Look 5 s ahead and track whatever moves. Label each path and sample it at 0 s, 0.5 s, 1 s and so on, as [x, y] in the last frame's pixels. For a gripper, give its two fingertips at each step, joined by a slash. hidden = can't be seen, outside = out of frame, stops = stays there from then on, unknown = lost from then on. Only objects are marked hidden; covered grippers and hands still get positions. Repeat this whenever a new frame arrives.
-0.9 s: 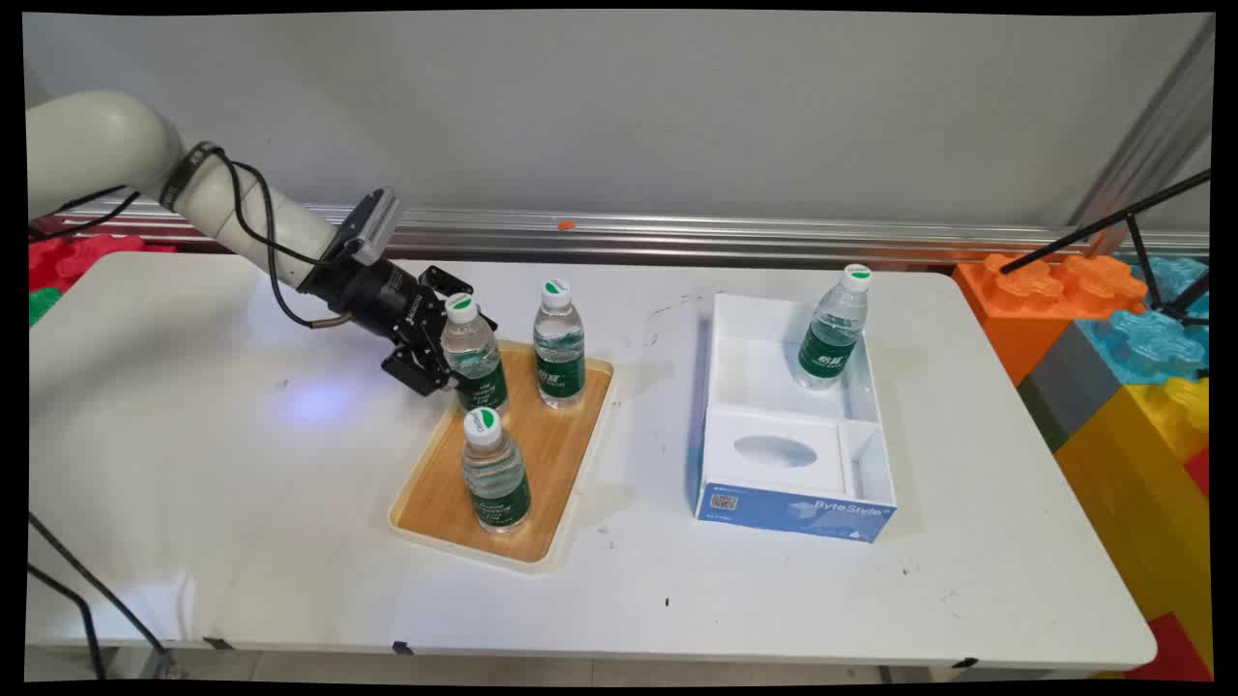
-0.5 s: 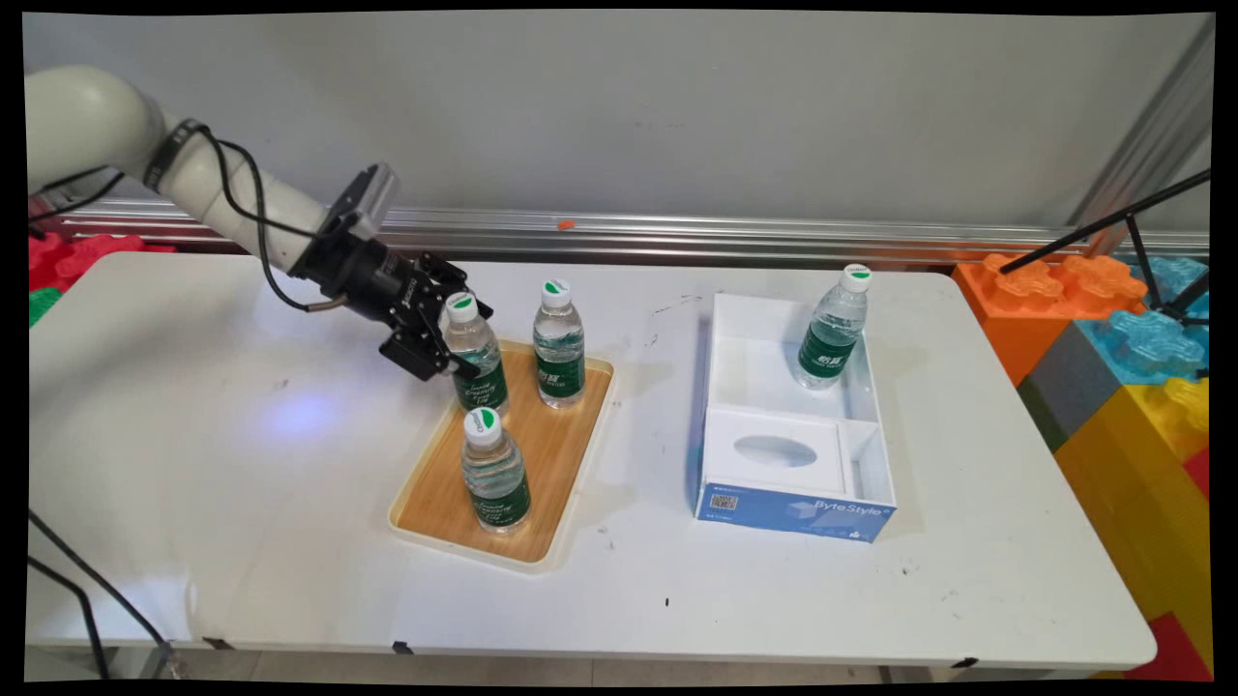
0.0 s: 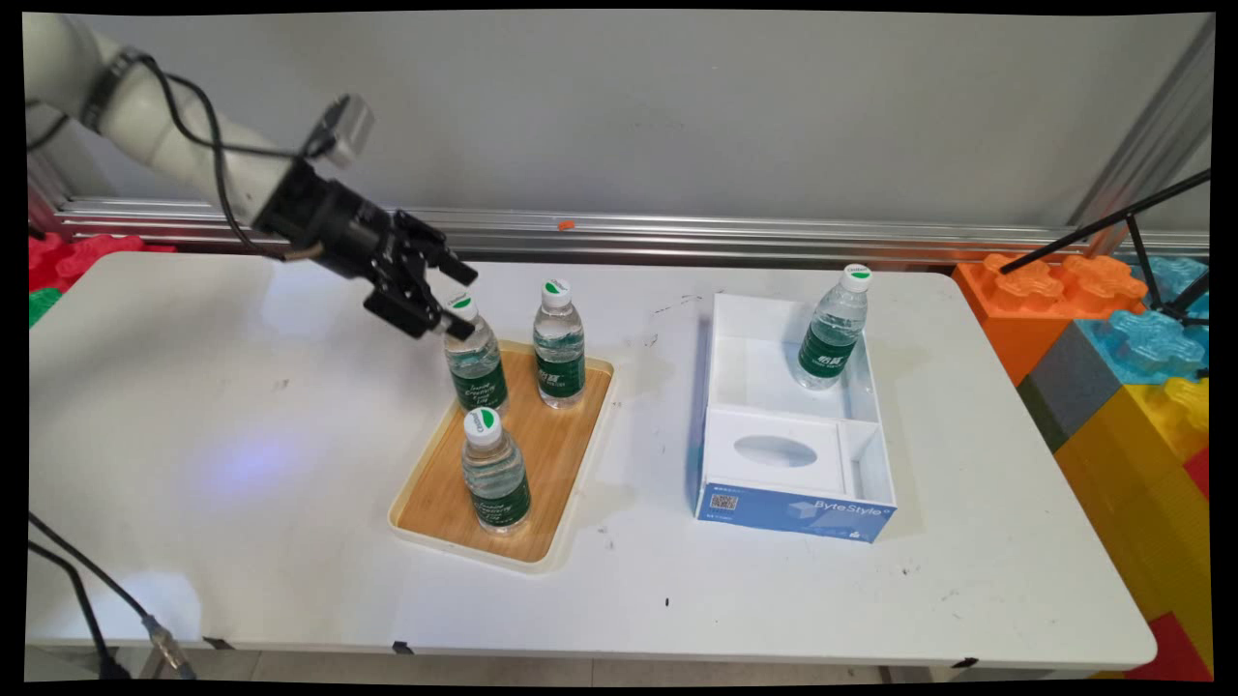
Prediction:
clear water bottle with green label: [832, 334] [832, 334] [832, 334] [832, 334] [832, 334] [832, 334] [832, 334] [835, 326] [841, 276] [818, 182] [705, 194]
black two-finger gripper: [470, 333]/[474, 276] [501, 305]/[485, 253] [591, 292]/[557, 246] [726, 303]/[689, 258] [816, 324]/[790, 279] [853, 348]/[837, 297] [865, 358]/[851, 305] [862, 344]/[853, 305] [876, 294]/[865, 253] [856, 200]/[839, 159] [735, 214]/[719, 172]

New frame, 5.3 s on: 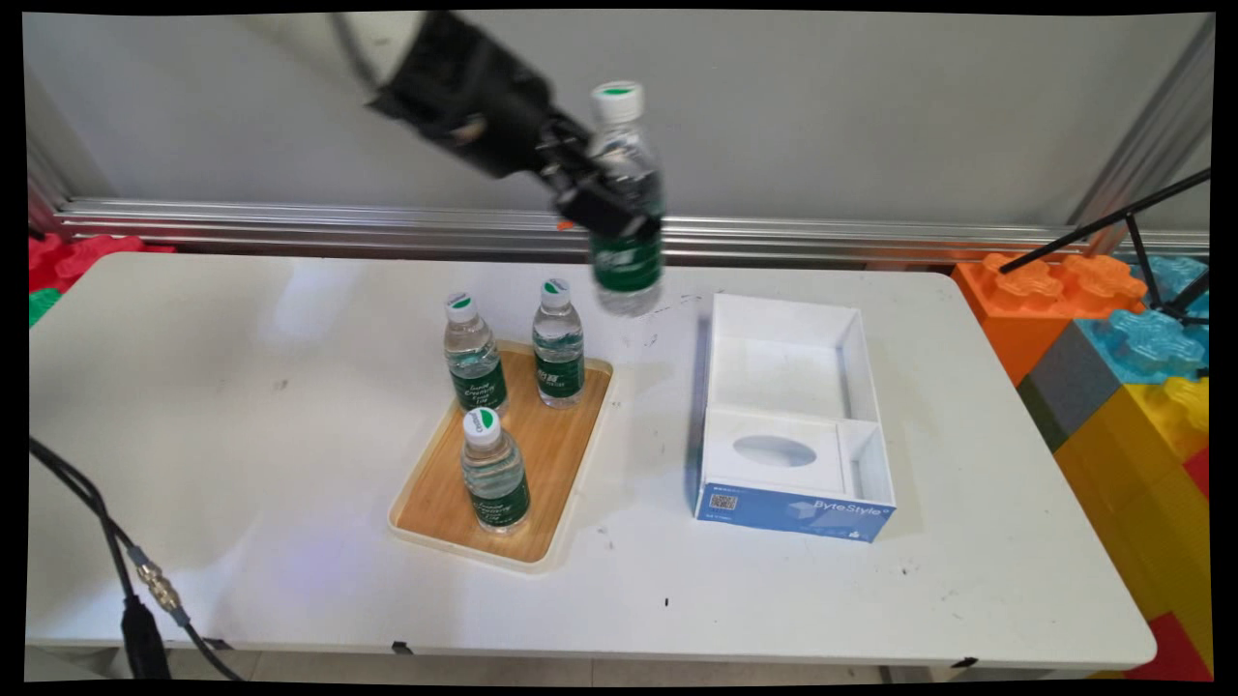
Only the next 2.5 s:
clear water bottle with green label: [625, 207] [485, 275] [402, 320] [375, 366] [394, 401] [404, 420]
black two-finger gripper: [650, 228]/[634, 186] [495, 297]/[498, 247] [417, 344]/[424, 294] [382, 387]/[390, 335] [400, 423]/[412, 371] [410, 443]/[424, 391]

